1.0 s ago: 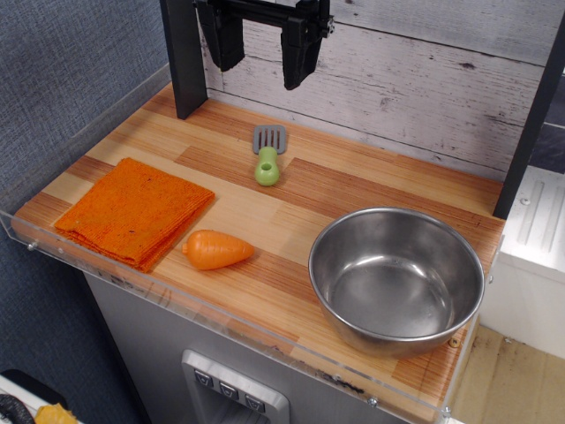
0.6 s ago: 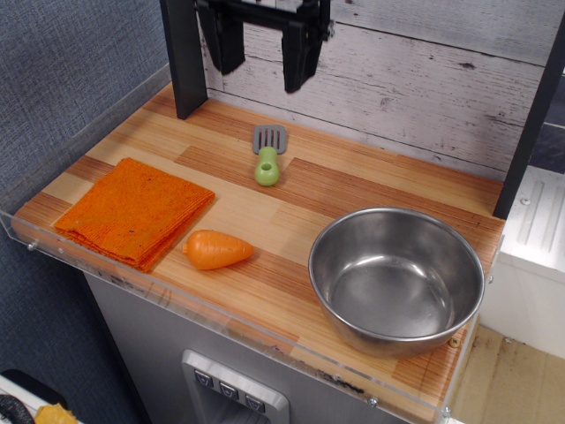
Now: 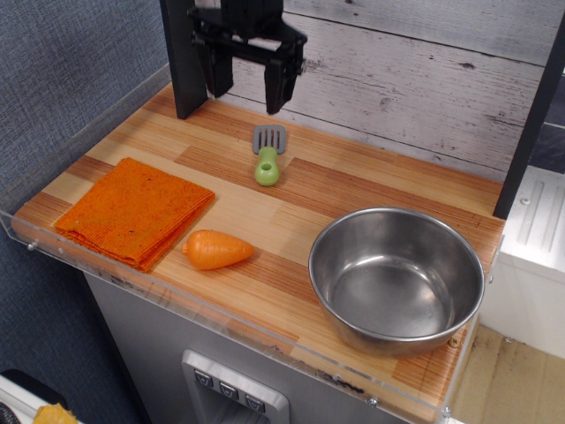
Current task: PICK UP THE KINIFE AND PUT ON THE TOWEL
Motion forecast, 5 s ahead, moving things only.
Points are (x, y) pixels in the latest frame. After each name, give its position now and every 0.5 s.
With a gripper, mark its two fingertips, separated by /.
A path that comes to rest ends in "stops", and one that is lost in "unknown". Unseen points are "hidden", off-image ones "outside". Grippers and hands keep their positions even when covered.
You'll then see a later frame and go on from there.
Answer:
toy spatula with green handle: (268, 154) (268, 154) (264, 154) (264, 146) (265, 138) (176, 61) (78, 129) (105, 184) (116, 212) stops
black robot gripper: (220, 95)/(275, 111) (222, 138)/(277, 149) (224, 167)/(278, 175) (237, 162)/(277, 170) (250, 156)/(276, 164) (156, 79)/(183, 87) (48, 148)/(76, 159) (72, 196)/(101, 210) (76, 201)/(121, 222) (127, 112)/(185, 123) (199, 64)/(259, 77)

